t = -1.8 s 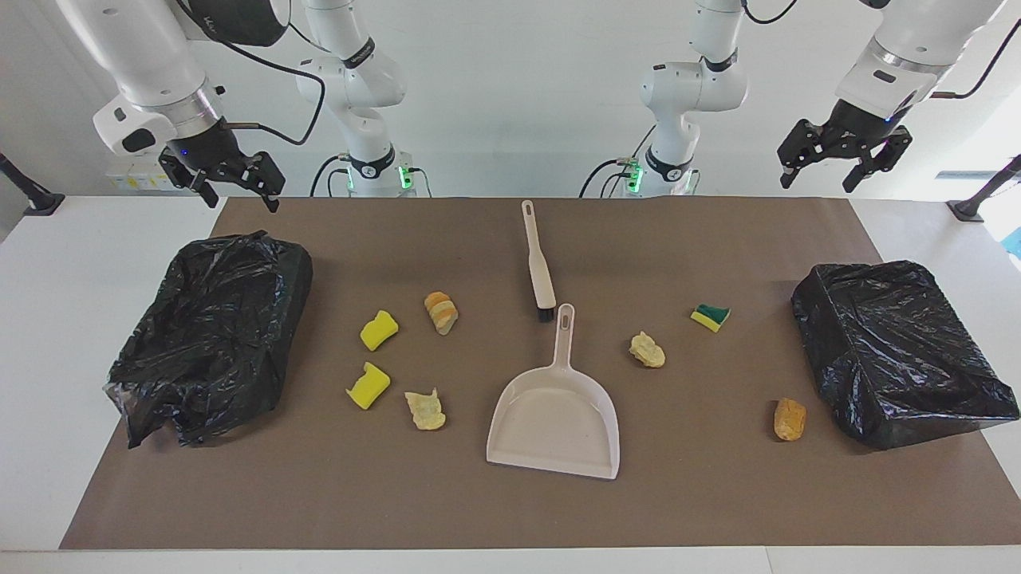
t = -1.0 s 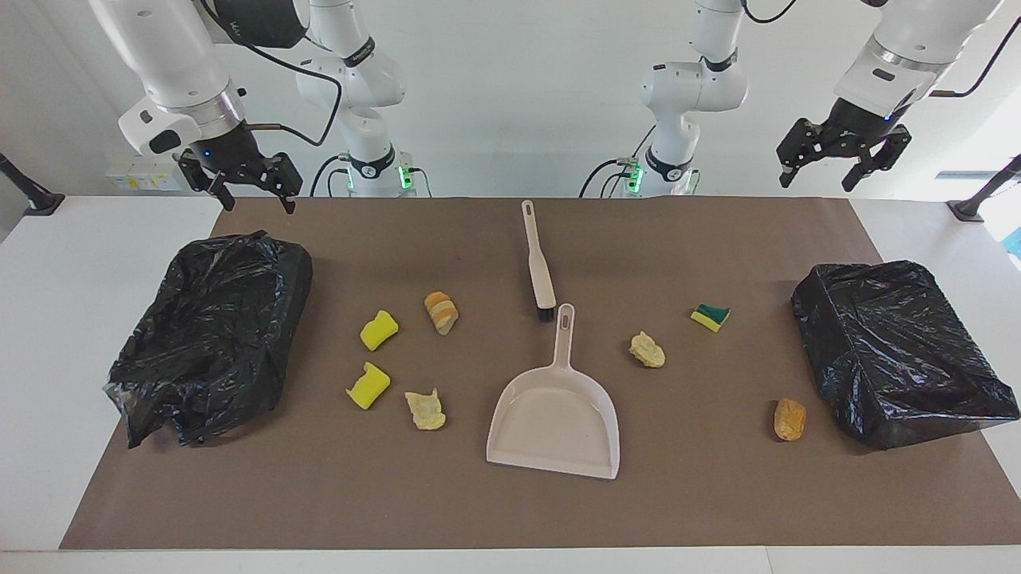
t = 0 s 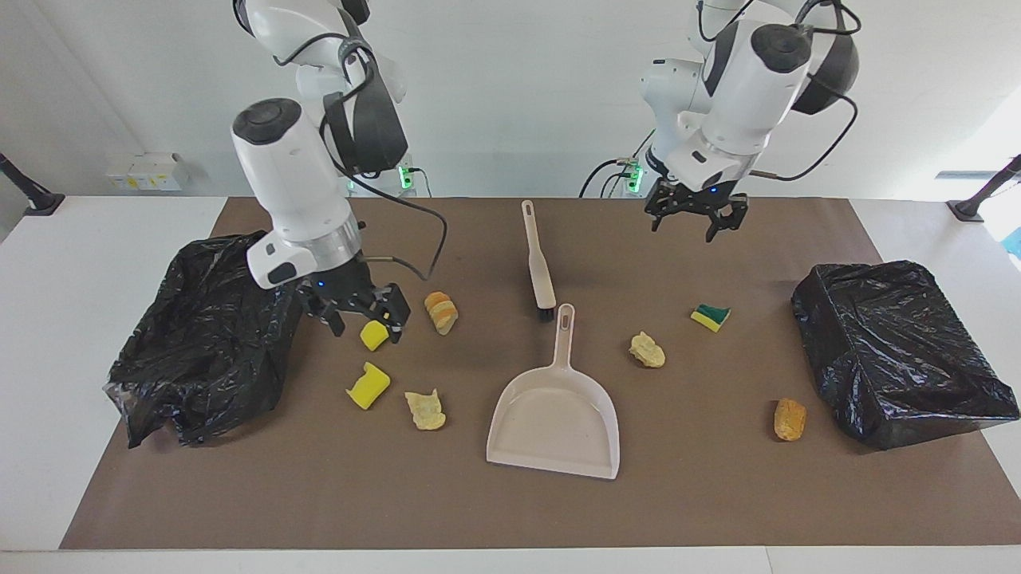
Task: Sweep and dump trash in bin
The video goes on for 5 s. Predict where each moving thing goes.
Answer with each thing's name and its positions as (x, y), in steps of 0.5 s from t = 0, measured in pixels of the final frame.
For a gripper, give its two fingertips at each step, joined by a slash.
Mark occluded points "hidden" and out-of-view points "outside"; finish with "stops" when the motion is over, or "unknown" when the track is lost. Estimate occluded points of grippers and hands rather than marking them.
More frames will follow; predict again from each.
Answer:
beige dustpan: (555, 415) (555, 415) (555, 415) (555, 415) (555, 415) (555, 415) (558, 414) (558, 410) (543, 391) (535, 347) (535, 323)
beige hand brush: (539, 268) (539, 268) hidden hidden hidden hidden (632, 254) (701, 288) (761, 349) (816, 389) (794, 395)
brown bread roll: (790, 419) (790, 419) (790, 419) (790, 419) (790, 419) (790, 419) (790, 419) (790, 419) (790, 419) (790, 419) (753, 390)
robot's left gripper: (658, 228)/(708, 238) (567, 237)/(609, 246) (513, 230)/(551, 239) (514, 232)/(536, 236) (529, 235)/(540, 236) (558, 219)/(569, 220) (615, 208)/(626, 206) (678, 244)/(690, 241) (734, 296)/(747, 295) (813, 340)/(827, 339) (787, 346)/(801, 348)
robot's right gripper: (343, 332)/(395, 339) (446, 338)/(495, 345) (498, 335)/(545, 338) (519, 337)/(565, 336) (536, 338)/(582, 335) (540, 344)/(578, 342) (552, 345)/(568, 344) (537, 345)/(552, 344) (490, 326)/(505, 317) (468, 305)/(476, 292) (467, 301)/(472, 287)

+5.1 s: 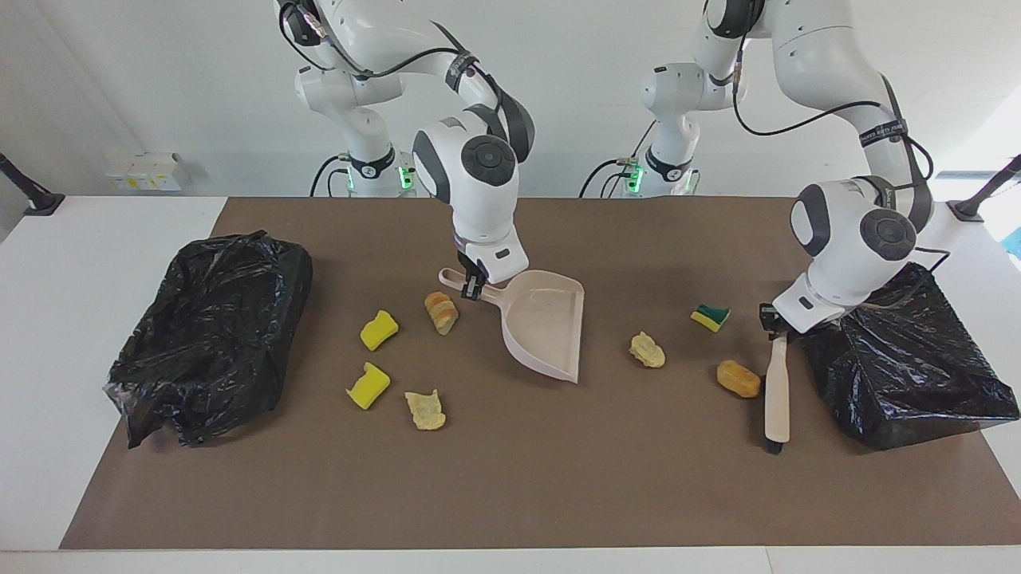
beige dustpan: (536, 319) (551, 320) (557, 322) (557, 322) (559, 323) (555, 320) (554, 319) (554, 319) (554, 319) (539, 316) (496, 310)
beige hand brush: (777, 392) (714, 354) (653, 332) (588, 299) (660, 294) (726, 282) (704, 288) (622, 291) (595, 288) (616, 289) (616, 277)
green and yellow sponge: (710, 317) (710, 317) (710, 317) (710, 317) (710, 317) (710, 317) (684, 327) (596, 341) (559, 344) (535, 342) (486, 337)
brown bread roll: (739, 378) (685, 364) (627, 347) (549, 322) (545, 318) (542, 312) (541, 311) (541, 311) (541, 311) (526, 307) (484, 299)
pale pastry piece with orange crust: (646, 349) (646, 349) (607, 330) (564, 299) (569, 299) (565, 295) (563, 293) (563, 293) (561, 293) (549, 291) (511, 284)
robot's left gripper: (772, 337)/(786, 339) (715, 302)/(727, 305) (660, 287)/(671, 290) (589, 255)/(600, 258) (625, 252)/(636, 250) (703, 256)/(711, 249) (673, 254)/(683, 250) (608, 262)/(619, 261) (579, 252)/(590, 253) (613, 259)/(625, 258) (608, 239)/(619, 239)
robot's right gripper: (474, 298)/(479, 284) (489, 296)/(494, 284) (495, 300)/(500, 287) (495, 300)/(500, 287) (499, 298)/(506, 286) (492, 296)/(497, 284) (492, 296)/(496, 283) (492, 296)/(496, 283) (492, 296)/(496, 283) (488, 292)/(493, 279) (434, 272)/(443, 260)

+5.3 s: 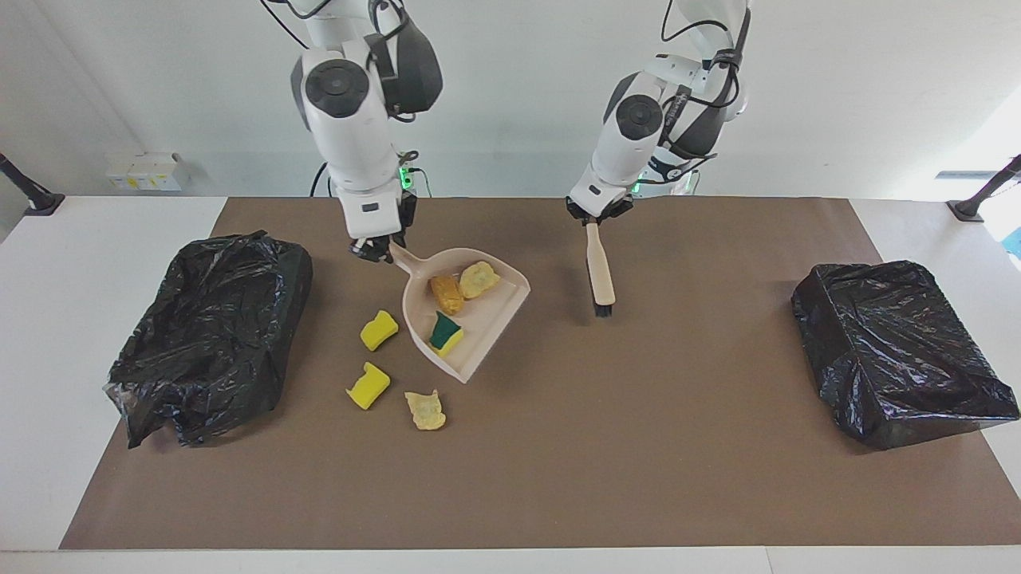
beige dustpan: (458, 305) (319, 295) (201, 277) (162, 276) (163, 281) (164, 281) (159, 279) (156, 278) (196, 279) (281, 300) (406, 333)
beige hand brush: (598, 263) (562, 243) stops
green and yellow sponge: (445, 333) (306, 327) (188, 306) (160, 305) (179, 312) (192, 312) (212, 321) (233, 336) (233, 336) hidden (233, 336)
brown bread roll: (447, 293) (313, 284) (198, 266) (178, 269) (238, 297) hidden (213, 303) (212, 303) (212, 303) hidden (212, 303)
pale pastry piece with orange crust: (479, 279) (350, 268) (237, 254) (212, 254) (260, 290) (260, 290) (260, 290) (260, 290) (260, 290) hidden (260, 290)
robot's left gripper: (585, 225)/(596, 224) (544, 212)/(555, 211) (547, 217)/(558, 216) (556, 230)/(593, 225) (623, 257)/(663, 254) (711, 254)/(757, 254) (761, 232)/(814, 233) (789, 221)/(843, 223) stops
robot's right gripper: (390, 261)/(401, 248) (250, 251)/(262, 238) (123, 231)/(137, 218) (69, 229)/(81, 215) (74, 239)/(85, 224) (84, 238)/(93, 222) (85, 236)/(91, 219) (81, 236)/(87, 219) (106, 206)/(121, 194) (228, 218)/(249, 213) (389, 243)/(407, 242)

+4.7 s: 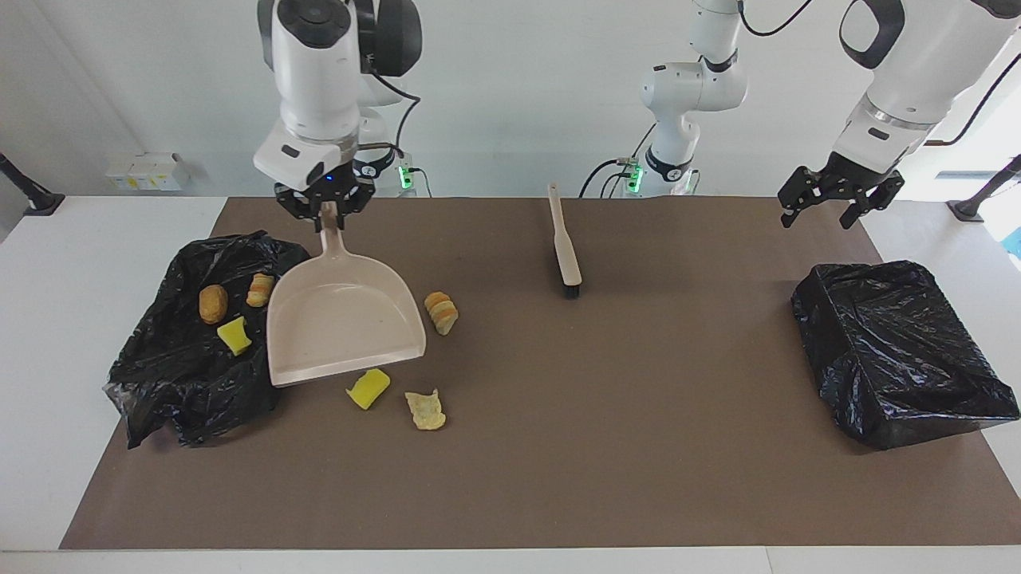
beige dustpan: (343, 314) (466, 350) (565, 376) (578, 390) stops
robot's left gripper: (789, 223)/(843, 223) (789, 223)/(843, 223) (788, 223)/(843, 223) (788, 223)/(842, 224) (788, 223)/(842, 224) (788, 223)/(842, 224) (783, 225)/(837, 225) (730, 259)/(784, 265) (642, 314)/(692, 321) (571, 322)/(617, 325) (540, 323)/(582, 324)
robot's right gripper: (317, 228)/(337, 226) (462, 275)/(479, 274) (548, 304)/(564, 303) (563, 321)/(578, 319) (562, 329)/(579, 328) (535, 319)/(583, 315) (509, 257)/(556, 254) (531, 200)/(571, 194) (543, 200)/(579, 195) (546, 206)/(576, 202) (555, 210)/(565, 208)

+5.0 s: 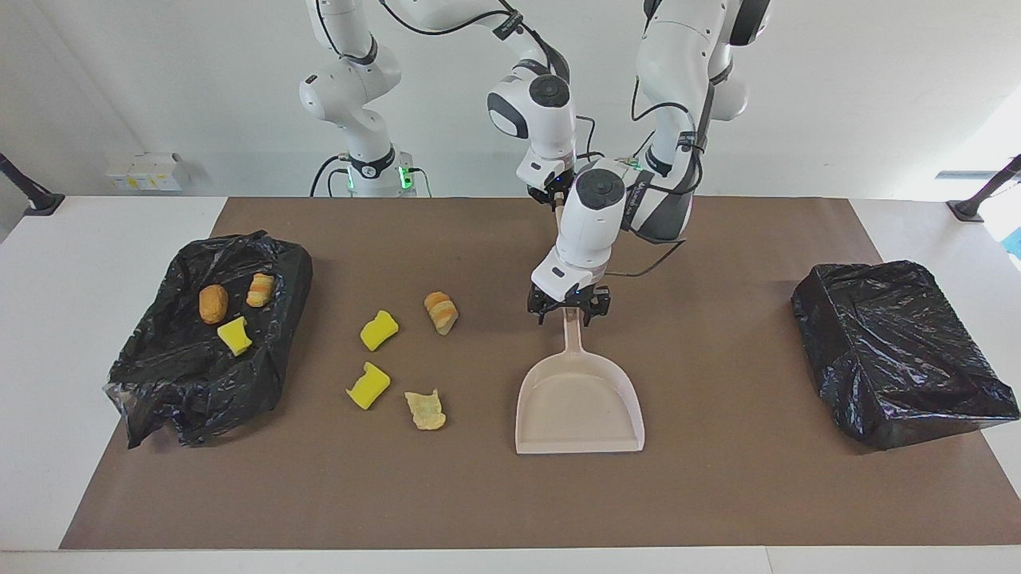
beige dustpan: (579, 397) (579, 402) (632, 424) (621, 400) (609, 372) (585, 329) (569, 318) (567, 322) (568, 329) (564, 328) (553, 319)
beige hand brush: (565, 249) (553, 244) (506, 248) (413, 309) (342, 362) (385, 367) (463, 351) (501, 343) (470, 346) (455, 378) (482, 382)
yellow sponge: (368, 384) (368, 384) (368, 384) (368, 384) (373, 383) (408, 375) (493, 358) (553, 336) (577, 332) (573, 330) (564, 322)
pale yellow bread scrap: (424, 410) (424, 410) (424, 410) (424, 410) (424, 410) (431, 410) (488, 414) (507, 420) (514, 423) (514, 423) (535, 419)
robot's left gripper: (541, 323)/(583, 324) (559, 331)/(574, 331) (617, 342)/(632, 344) (671, 333)/(687, 341) (678, 324)/(687, 337) (652, 299)/(656, 312) (637, 294)/(641, 307) (635, 295)/(639, 307) (631, 298)/(638, 310) (631, 297)/(637, 309) (619, 289)/(624, 301)
robot's right gripper: (555, 209)/(565, 208) (547, 208)/(558, 206) (496, 199)/(508, 198) (395, 241)/(408, 241) (327, 308)/(341, 308) (382, 309)/(395, 308) (457, 295)/(469, 293) (513, 284)/(524, 282) (447, 291)/(460, 288) (387, 337)/(398, 329) (435, 340)/(444, 332)

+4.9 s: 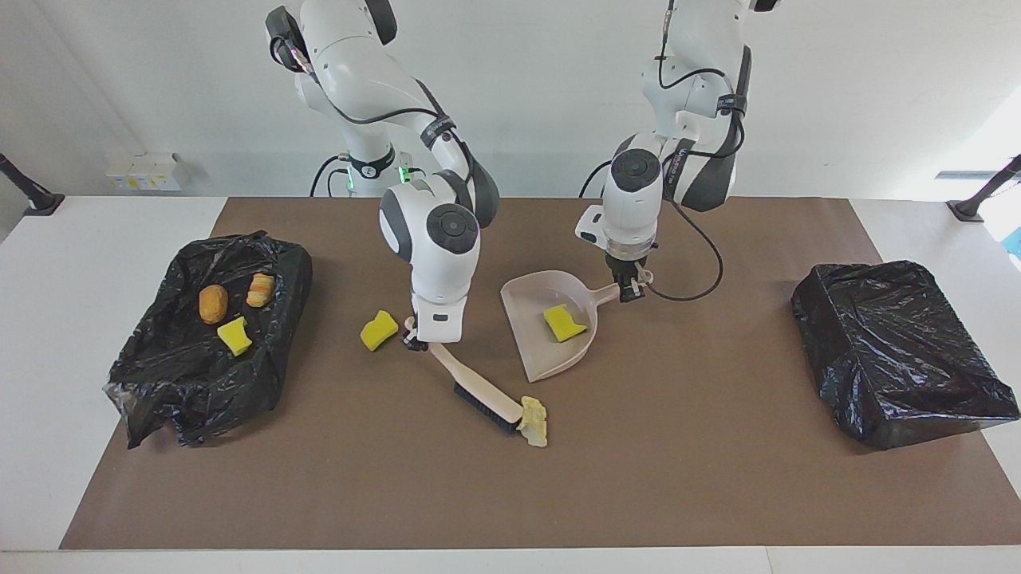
beige dustpan: (552, 319) (559, 320) (586, 331) (606, 343) (601, 354) (590, 348) (568, 330) (554, 311) (555, 309) (551, 308) (544, 308)
beige hand brush: (479, 387) (496, 361) (500, 378) (503, 390) (511, 367) (527, 325) (465, 303) (382, 286) (361, 271) (421, 269) (453, 269)
yellow sponge: (563, 322) (569, 324) (598, 333) (618, 345) (609, 357) (601, 350) (581, 330) (565, 314) (566, 312) (565, 311) (558, 309)
yellow sponge: (378, 330) (378, 330) (378, 330) (378, 330) (378, 330) (378, 330) (378, 330) (378, 330) (361, 317) (424, 316) (461, 319)
pale yellow bread scrap: (533, 421) (545, 413) (544, 406) (543, 399) (553, 387) (566, 345) (549, 315) (536, 297) (536, 295) stops
striped croissant piece: hidden (440, 312) hidden hidden (440, 312) (440, 312) (440, 312) (440, 312) (441, 312) (456, 312) (485, 311)
robot's left gripper: (618, 289)/(624, 301) (624, 291)/(630, 302) (649, 284)/(656, 296) (669, 305)/(678, 316) (659, 312)/(668, 323) (650, 312)/(657, 324) (637, 302)/(642, 314) (620, 291)/(623, 303) (621, 288)/(624, 300) (617, 284)/(621, 295) (609, 284)/(613, 295)
robot's right gripper: (424, 347)/(433, 339) (450, 317)/(460, 310) (439, 324)/(449, 316) (445, 360)/(454, 352) (461, 326)/(470, 318) (500, 269)/(511, 264) (450, 234)/(463, 234) (383, 229)/(395, 231) (359, 217)/(371, 219) (412, 220)/(423, 219) (442, 217)/(453, 215)

